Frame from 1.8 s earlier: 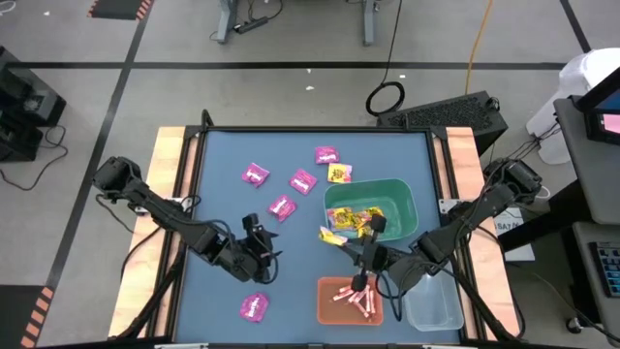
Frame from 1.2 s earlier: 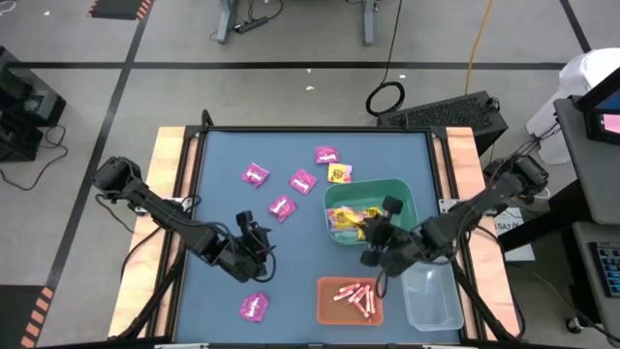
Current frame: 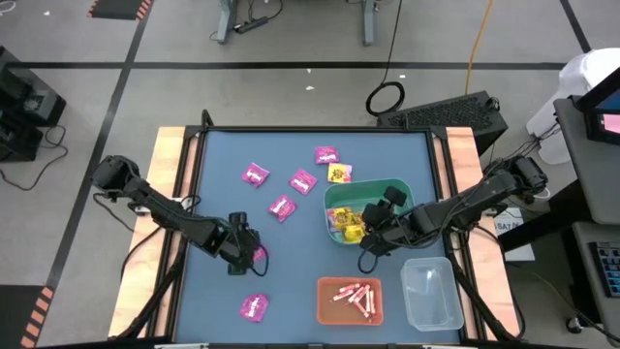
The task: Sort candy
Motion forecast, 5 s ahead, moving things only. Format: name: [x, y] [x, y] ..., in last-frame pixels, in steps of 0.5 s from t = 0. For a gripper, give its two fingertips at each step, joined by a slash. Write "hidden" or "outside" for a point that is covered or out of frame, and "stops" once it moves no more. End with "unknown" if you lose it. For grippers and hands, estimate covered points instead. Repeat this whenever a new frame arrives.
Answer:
robot's left gripper: [253, 236]/[252, 252] [256, 230]/[254, 245] [255, 238]/[254, 245] [257, 244]/[257, 244] [257, 254]/[257, 255] [244, 257]/[245, 265] [251, 237]/[254, 250] [254, 240]/[256, 253] [256, 247]/[256, 256] [262, 250]/[262, 251] [261, 256]/[261, 258]
robot's right gripper: [363, 217]/[367, 208] [362, 221]/[366, 212] [363, 222]/[367, 213] [362, 220]/[366, 211] [362, 220]/[366, 211] [362, 228]/[366, 218] [362, 228]/[365, 218] [361, 228]/[365, 218] [361, 228]/[365, 218] [361, 228]/[365, 219] [358, 232]/[362, 222]

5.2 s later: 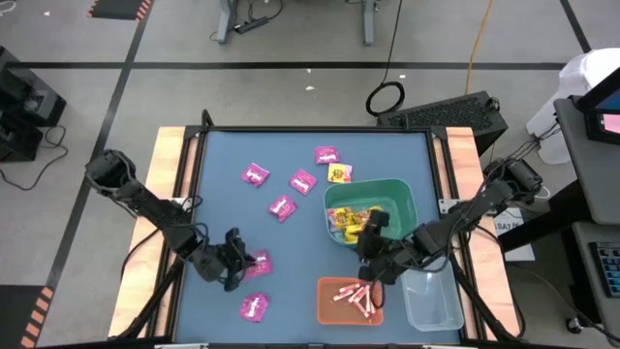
pink candy packet: [257, 264] [257, 264] [257, 264] [263, 263] [263, 263] [264, 263] [264, 260] [264, 254] [265, 253] [267, 253] [283, 250]
robot's left gripper: [256, 262]/[256, 266] [246, 262]/[244, 270] [247, 259]/[242, 268] [253, 257]/[249, 262] [255, 259]/[255, 260] [254, 265]/[253, 267] [254, 256]/[253, 257] [258, 247]/[258, 248] [258, 247]/[258, 248] [261, 250]/[261, 251] [264, 237]/[264, 241]
robot's right gripper: [348, 244]/[350, 234] [333, 261]/[334, 250] [319, 249]/[320, 238] [306, 247]/[307, 237] [296, 260]/[296, 249] [280, 262]/[278, 253] [276, 258]/[273, 249] [280, 259]/[276, 251] [279, 257]/[274, 251] [277, 254]/[276, 253] [283, 247]/[283, 247]

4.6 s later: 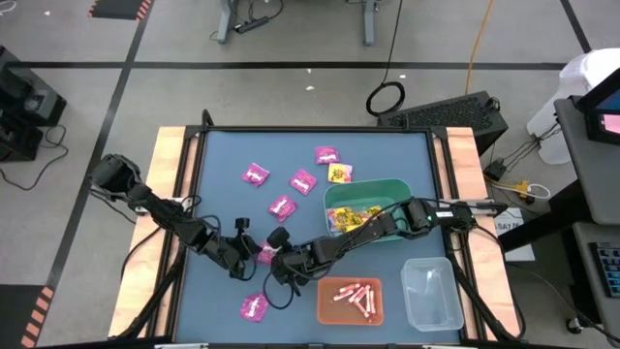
pink candy packet: [267, 253] [287, 250] [325, 231] [373, 224] [379, 231] [383, 242] [392, 259] [400, 273] hidden hidden hidden
robot's left gripper: [262, 250]/[262, 251] [264, 235]/[264, 240] [265, 233]/[266, 239] [268, 236]/[269, 241] [269, 238]/[269, 244] [269, 238]/[269, 244] [270, 238]/[270, 244] [270, 243]/[270, 248] [272, 264]/[271, 269] [260, 286]/[257, 295] [254, 296]/[249, 311]
robot's right gripper: [278, 253]/[278, 253] [286, 246]/[286, 246] [333, 227]/[333, 227] [379, 222]/[379, 222] [392, 232]/[392, 232] [395, 240]/[395, 240] [403, 254]/[403, 254] [417, 273]/[417, 273] [432, 291]/[432, 291] stops

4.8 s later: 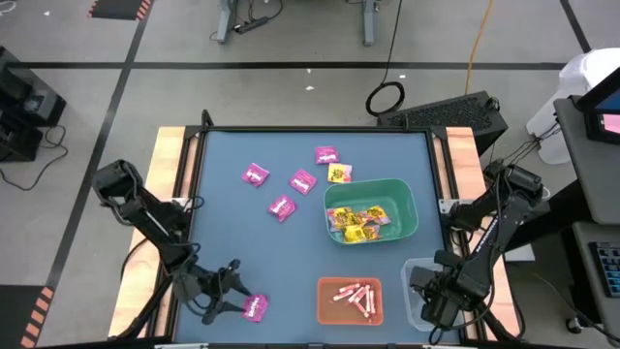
pink candy packet: [254, 307] [254, 307] [254, 307] [258, 299] [264, 284] [265, 281] [265, 279] [265, 276] [265, 274] [268, 273] [277, 268]
robot's left gripper: [251, 298]/[245, 313] [256, 298]/[252, 313] [249, 314]/[243, 329] [252, 291]/[249, 306] [262, 265]/[260, 279] [258, 277]/[256, 292] [260, 277]/[260, 293] [264, 271]/[265, 285] stops
robot's right gripper: [432, 289]/[432, 289] [432, 291]/[434, 284] [397, 291]/[399, 281] [326, 304]/[324, 294] [284, 288]/[282, 279] [275, 292]/[272, 283] [271, 297]/[269, 288] [273, 294]/[271, 285] [275, 291]/[272, 283] [273, 284]/[273, 283] [278, 279]/[278, 279]

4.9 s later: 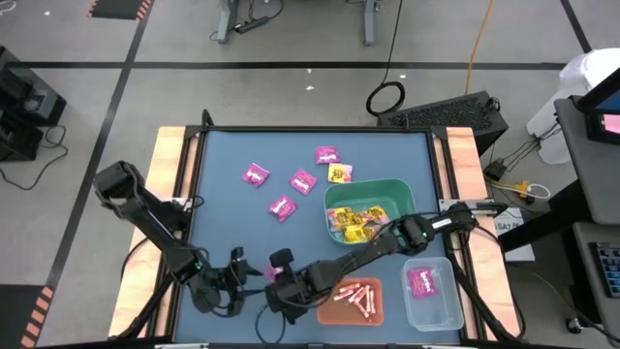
pink candy packet: [274, 272] [288, 249] [321, 250] [350, 241] [380, 232] [365, 234] [350, 236] [353, 240] [355, 245] [365, 255] [398, 276]
robot's left gripper: [264, 276]/[263, 292] [264, 259]/[265, 275] [266, 257]/[266, 274] [276, 250]/[277, 267] [279, 254]/[278, 271] [279, 254]/[278, 271] [279, 254]/[278, 271] [278, 251]/[279, 268] [278, 250]/[279, 267] [286, 226]/[290, 241] [290, 223]/[294, 237]
robot's right gripper: [277, 281]/[277, 281] [286, 263]/[286, 263] [319, 266]/[319, 266] [362, 288]/[362, 288] [381, 246]/[381, 246] [361, 252]/[361, 252] [360, 249]/[360, 249] [366, 269]/[366, 269] [365, 251]/[365, 251] [372, 262]/[372, 262] [404, 280]/[404, 280]

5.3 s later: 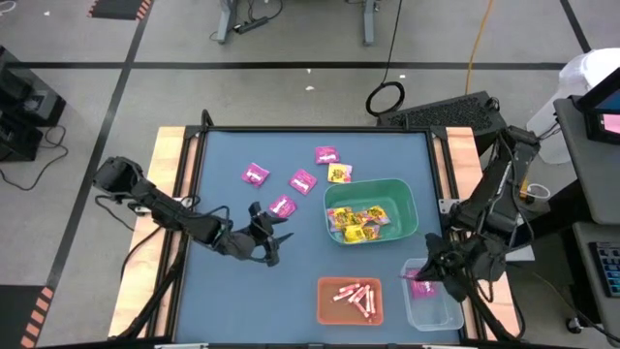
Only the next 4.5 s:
pink candy packet: [282, 207] [282, 207] [282, 207] [282, 207] [282, 207] [283, 204] [281, 210] [284, 225] [287, 239] [289, 252]
robot's left gripper: [288, 220]/[293, 234] [279, 211]/[286, 223] [279, 212]/[285, 224] [278, 211]/[283, 223] [283, 215]/[286, 227] [283, 212]/[284, 215] [285, 219]/[285, 219] [284, 227]/[284, 227] [289, 245]/[289, 245] [286, 256]/[286, 256]
robot's right gripper: [415, 280]/[415, 280] [427, 285]/[427, 285] [428, 300]/[429, 295] [400, 284]/[399, 277] [389, 277]/[388, 268] [387, 282]/[386, 274] [383, 284]/[382, 275] [351, 269]/[352, 261] [312, 257]/[313, 247] [301, 255]/[304, 239]

